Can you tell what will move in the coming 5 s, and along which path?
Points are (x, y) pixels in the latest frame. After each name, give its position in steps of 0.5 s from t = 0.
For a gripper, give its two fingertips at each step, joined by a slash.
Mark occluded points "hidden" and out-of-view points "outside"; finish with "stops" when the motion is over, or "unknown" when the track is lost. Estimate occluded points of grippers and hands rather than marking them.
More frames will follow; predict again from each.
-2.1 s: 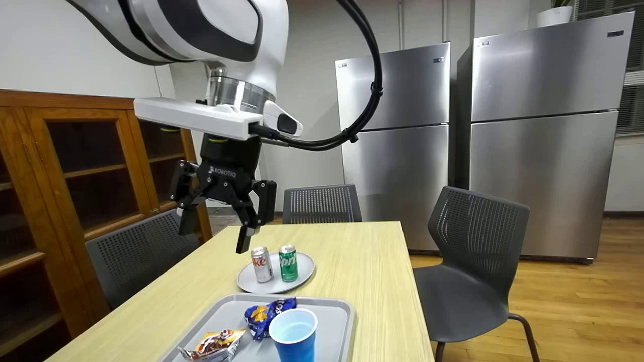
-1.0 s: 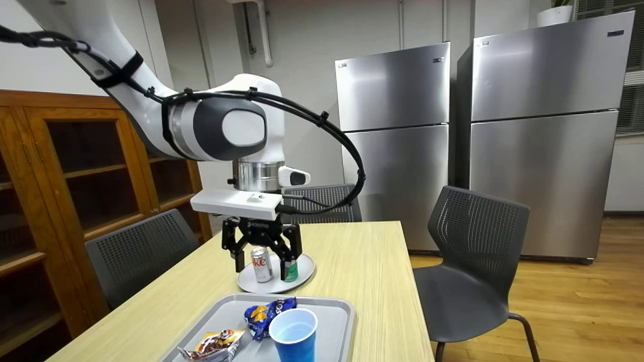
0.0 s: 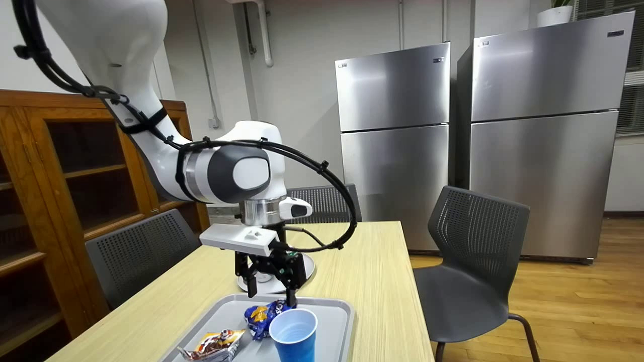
blue plastic cup: (295, 341) (295, 341) (295, 341) (294, 341) (295, 339) (317, 329) (344, 321) (362, 328) (371, 336) (373, 341) (373, 342)
gripper: (290, 304)/(253, 297) (290, 318)/(255, 309) (292, 326)/(258, 317) (283, 330)/(269, 326) (280, 327)/(278, 327) (301, 312)/(299, 312) (329, 303)/(327, 302) (345, 308)/(343, 308) (357, 321)/(355, 320) (359, 329)/(357, 328) (369, 325)/(352, 317)

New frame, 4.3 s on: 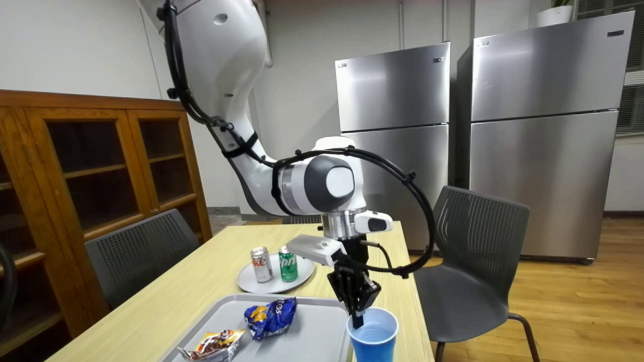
gripper: (358, 327)/(356, 326) (363, 329)/(355, 325) (373, 315)/(348, 304) (368, 286)/(337, 276) (330, 271)/(305, 260) (306, 271)/(283, 258) (304, 275)/(282, 262) (292, 291)/(271, 278) (285, 300)/(266, 287) (284, 307)/(265, 293) (283, 312)/(267, 300)

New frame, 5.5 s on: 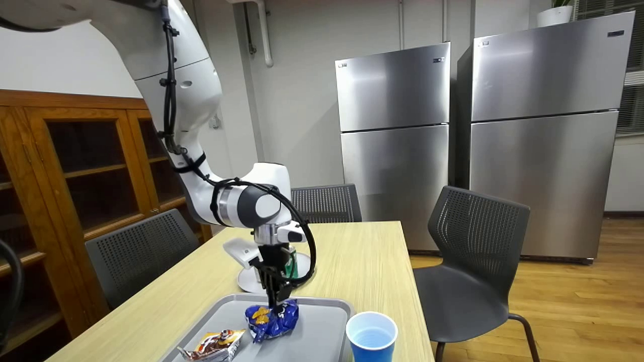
blue snack bag: (273, 320) (274, 321) (288, 309) (310, 299) (334, 294) (358, 298) (380, 304) (385, 310) (388, 318) (389, 324) (389, 324)
gripper: (279, 312)/(273, 308) (276, 310)/(276, 310) (287, 297)/(287, 297) (308, 287)/(308, 287) (331, 282)/(331, 282) (356, 286)/(356, 286) (377, 294)/(377, 293) (381, 301)/(381, 300) (384, 304)/(380, 297) (387, 294)/(374, 276) (366, 278)/(349, 261)

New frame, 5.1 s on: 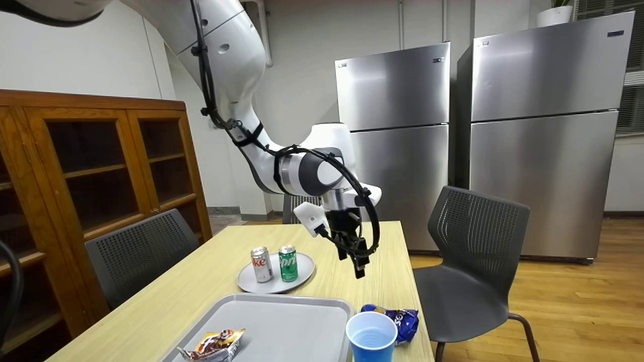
gripper: (361, 277)/(344, 261) (318, 276)/(296, 264) (283, 282)/(255, 274) (279, 285)/(249, 278) (279, 285)/(249, 278) (275, 286)/(243, 283) (258, 293)/(224, 295) (246, 304)/(209, 307) (236, 316)/(198, 319) (232, 327)/(193, 330) (231, 334)/(191, 337)

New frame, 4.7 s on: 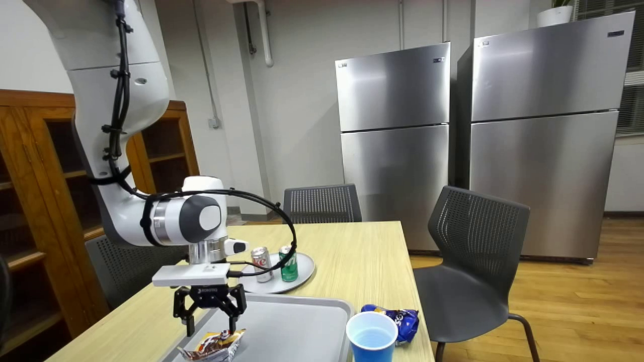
orange and white snack bag: (213, 347) (213, 347) (210, 348) (210, 346) (211, 336) (207, 313) (191, 300) (172, 299) (157, 307) (149, 315) (150, 322)
gripper: (231, 331)/(192, 334) (227, 337)/(194, 340) (216, 342)/(206, 343) (211, 342)/(211, 342) (212, 332)/(212, 332) (208, 306)/(208, 306) (192, 294)/(191, 294) (172, 291)/(172, 291) (155, 299)/(155, 299) (148, 311)/(148, 311) (154, 314)/(137, 319)

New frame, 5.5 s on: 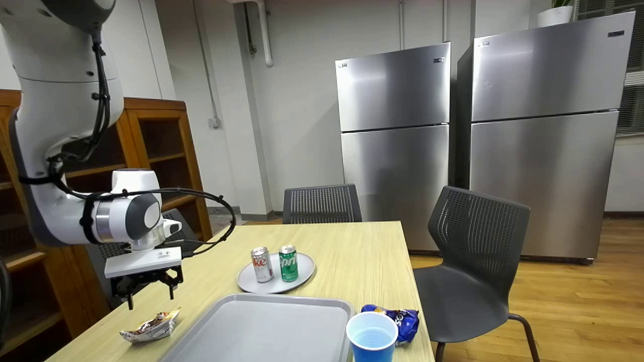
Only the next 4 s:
gripper: (170, 296)/(133, 306) (205, 272)/(170, 281) (216, 270)/(181, 279) (223, 270)/(189, 278) (245, 261)/(213, 264) (260, 249)/(231, 248) (275, 247)/(248, 245) (288, 250)/(263, 247) (296, 250)/(271, 248)

